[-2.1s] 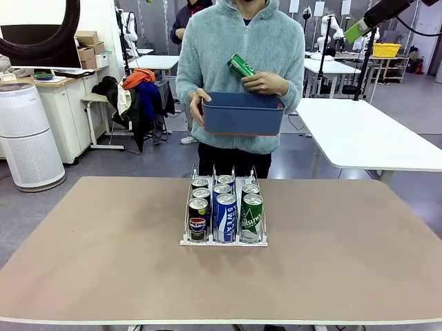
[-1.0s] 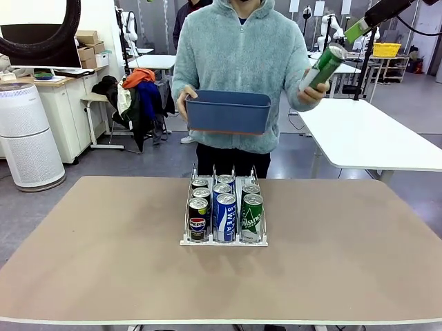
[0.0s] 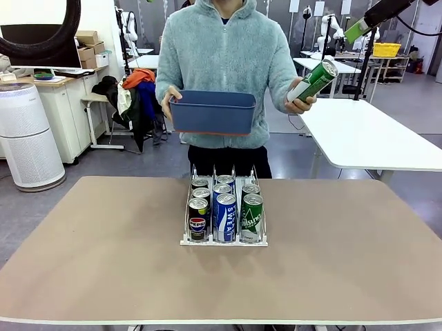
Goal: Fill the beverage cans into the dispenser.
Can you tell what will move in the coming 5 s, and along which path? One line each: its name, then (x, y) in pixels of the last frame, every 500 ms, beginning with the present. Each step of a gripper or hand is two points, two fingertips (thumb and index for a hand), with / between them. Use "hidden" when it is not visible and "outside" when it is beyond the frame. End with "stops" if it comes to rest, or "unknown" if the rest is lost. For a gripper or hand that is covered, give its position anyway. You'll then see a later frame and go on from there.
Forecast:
blue plastic bin: (212, 112) (215, 112) (221, 111) (224, 113) (225, 113) stops
hand on the left: (182, 97)/(172, 119) (185, 96)/(175, 118) (190, 96)/(180, 118) (193, 97)/(182, 119) (193, 98)/(183, 120) stops
robot's right gripper: (360, 33)/(347, 38) (360, 33)/(347, 38) (360, 33)/(347, 38) (360, 33)/(347, 38) (360, 33)/(347, 38) (360, 33)/(347, 38) (359, 39)/(346, 43) (352, 55)/(339, 56) (351, 58)/(338, 58) (350, 57)/(337, 57) (341, 65)/(327, 66)

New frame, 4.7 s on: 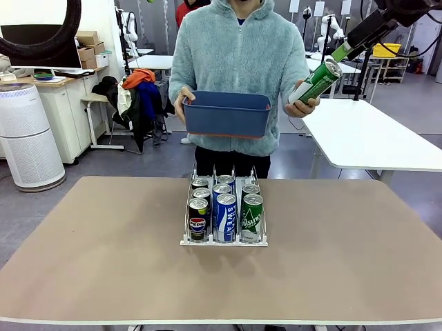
hand on the right: (300, 81)/(309, 101) (300, 83)/(310, 103) (301, 83)/(311, 102) (301, 83)/(311, 102) (300, 83)/(311, 102) (299, 84)/(309, 103) (299, 84)/(310, 103) (299, 84)/(310, 103) (300, 84)/(310, 103) (299, 70)/(332, 113) (307, 75)/(336, 118)
robot's right gripper: (347, 58)/(334, 59) (337, 70)/(324, 70) (333, 78)/(320, 79) (329, 83)/(316, 84) (320, 86)/(316, 86) stops

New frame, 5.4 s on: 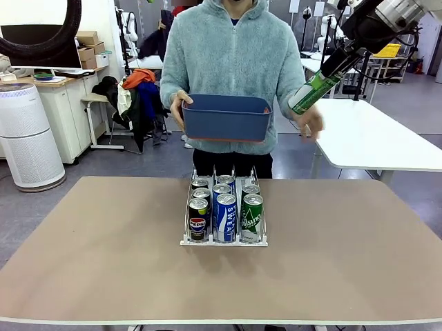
green and white soda can: (314, 90) (317, 91) (327, 138) (330, 182) (321, 193) (298, 207) (278, 213) (272, 219) (260, 214) (258, 209) (255, 215)
blue plastic bin: (227, 118) (238, 115) (239, 113) stops
green and white soda can: (251, 218) (251, 218) (251, 218) (251, 218) (251, 218) (251, 218) (251, 218) (251, 218) (249, 212) (247, 204) (247, 206)
green and white soda can: (250, 206) (250, 206) (250, 206) (250, 206) (250, 206) (250, 206) (250, 206) (250, 206) (249, 201) (249, 194) (249, 195)
hand on the left: (192, 102)/(184, 126) (203, 101)/(195, 126) (205, 99)/(197, 124) stops
hand on the right: (306, 99)/(323, 128) (275, 97)/(280, 128) (275, 96)/(281, 127) stops
robot's right gripper: (322, 86)/(314, 87) (325, 86)/(317, 87) (340, 112)/(328, 115) (338, 177)/(327, 184) (334, 184)/(324, 191) (308, 199)/(298, 208) (283, 205)/(271, 213) (280, 210)/(268, 218) (267, 209)/(255, 216) (266, 198)/(255, 204) (261, 212)/(250, 219)

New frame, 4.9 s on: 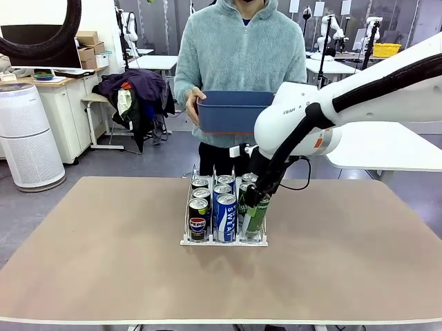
robot's right gripper: (261, 209)/(250, 216) (263, 208)/(248, 219) (264, 192)/(247, 205) (264, 191)/(246, 202) (263, 191)/(246, 203) (263, 189)/(246, 201) (278, 124)/(262, 134) (307, 74)/(293, 80) (336, 32)/(323, 31) (346, 21)/(335, 16) (346, 22)/(335, 18)

